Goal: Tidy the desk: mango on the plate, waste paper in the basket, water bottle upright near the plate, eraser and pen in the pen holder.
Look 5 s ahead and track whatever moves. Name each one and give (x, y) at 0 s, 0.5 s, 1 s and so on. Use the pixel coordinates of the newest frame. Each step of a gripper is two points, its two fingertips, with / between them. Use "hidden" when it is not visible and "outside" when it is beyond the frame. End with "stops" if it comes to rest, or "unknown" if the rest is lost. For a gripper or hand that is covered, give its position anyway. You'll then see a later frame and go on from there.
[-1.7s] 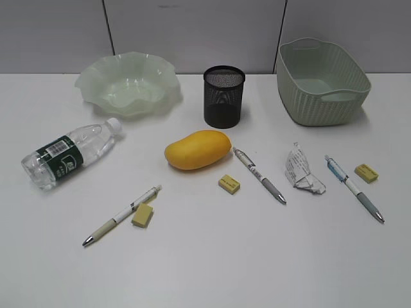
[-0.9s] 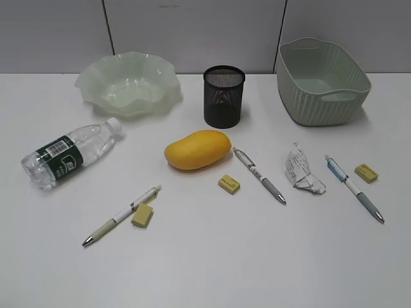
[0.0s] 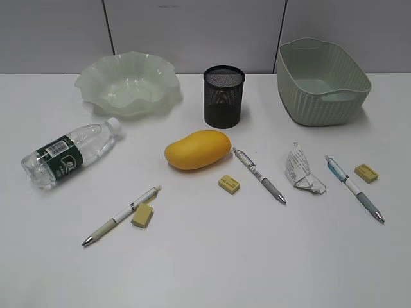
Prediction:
yellow mango: (198, 150) (198, 150) (198, 150) (198, 150) (198, 150) (198, 150) (198, 150) (198, 149) (199, 143) (182, 119) (138, 72)
robot's left gripper: outside outside outside/(0, 70) (83, 69)/(117, 82) (144, 88)/(170, 109) (160, 117)/(179, 143) (169, 136)/(186, 161) (179, 150)/(194, 176) (182, 151)/(195, 172) (172, 119)/(188, 138) (123, 84)/(144, 100)

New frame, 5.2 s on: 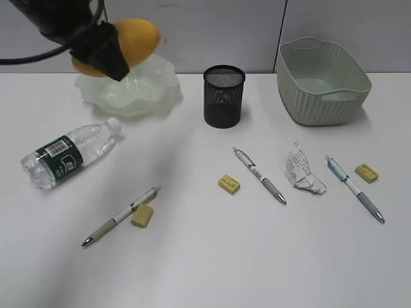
yellow mango: (116, 47) (117, 41) (117, 34) (118, 48) (124, 84) (120, 89) stops
robot's left gripper: (96, 59)/(119, 74) (63, 28)/(90, 40) (97, 30)/(124, 35) (108, 66)/(133, 68) (107, 77)/(134, 77) (107, 55)/(135, 55) (104, 66)/(128, 65) (45, 89)/(70, 92) outside/(19, 137) outside outside

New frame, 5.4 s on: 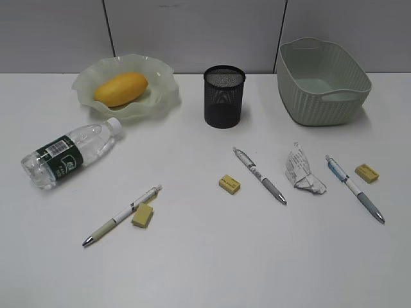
crumpled white paper: (302, 171) (302, 171) (302, 171) (302, 171) (302, 171) (310, 172) (317, 128) (335, 68) (345, 29) (323, 60) (306, 88)
robot's right gripper: outside outside (311, 133)/(343, 130) (284, 150)/(319, 146) (276, 162)/(306, 157) (297, 160)/(302, 159) (306, 132)/(308, 132) (323, 28)/(325, 28) (337, 12)/(339, 12) (308, 44)/(329, 41) (318, 47)/(349, 42)

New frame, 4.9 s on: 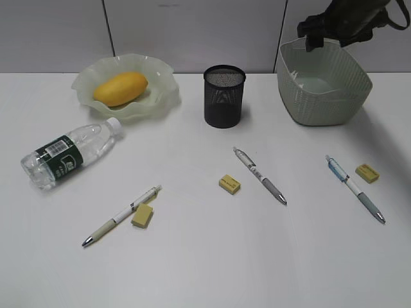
robot's left gripper: outside outside outside outside outside outside outside outside outside (8, 113)/(42, 128) (51, 116)/(77, 130)
robot's right gripper: (310, 47)/(340, 43) (343, 63)/(378, 58) (349, 70)/(388, 68) outside outside outside outside stops

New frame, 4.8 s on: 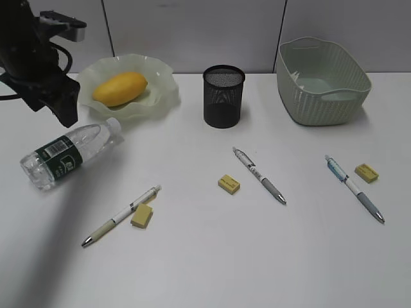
clear water bottle with green label: (71, 153) (71, 153) (71, 154) (73, 155) (67, 151) (43, 132) (20, 113) (2, 97) (10, 96) (52, 115) (67, 113)
robot's left gripper: (42, 108)/(70, 122) (58, 133)/(81, 148) (66, 146)/(85, 162) (69, 149)/(87, 163) (72, 148)/(90, 160) (68, 108)/(90, 117) (9, 90)/(39, 95) outside outside/(19, 82) (43, 116)/(72, 115) (57, 115)/(84, 114)

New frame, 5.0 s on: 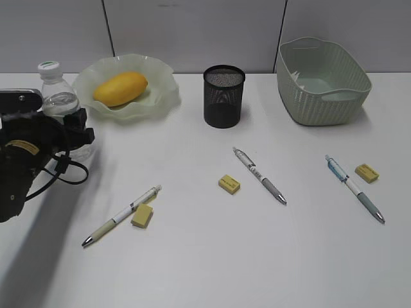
robot's left gripper: (57, 115)/(84, 114) (61, 117)/(94, 118) (48, 137)/(84, 139) (19, 124)/(60, 127) outside outside outside outside stops
robot's right gripper: outside outside outside outside outside outside outside outside outside outside (381, 152)/outside

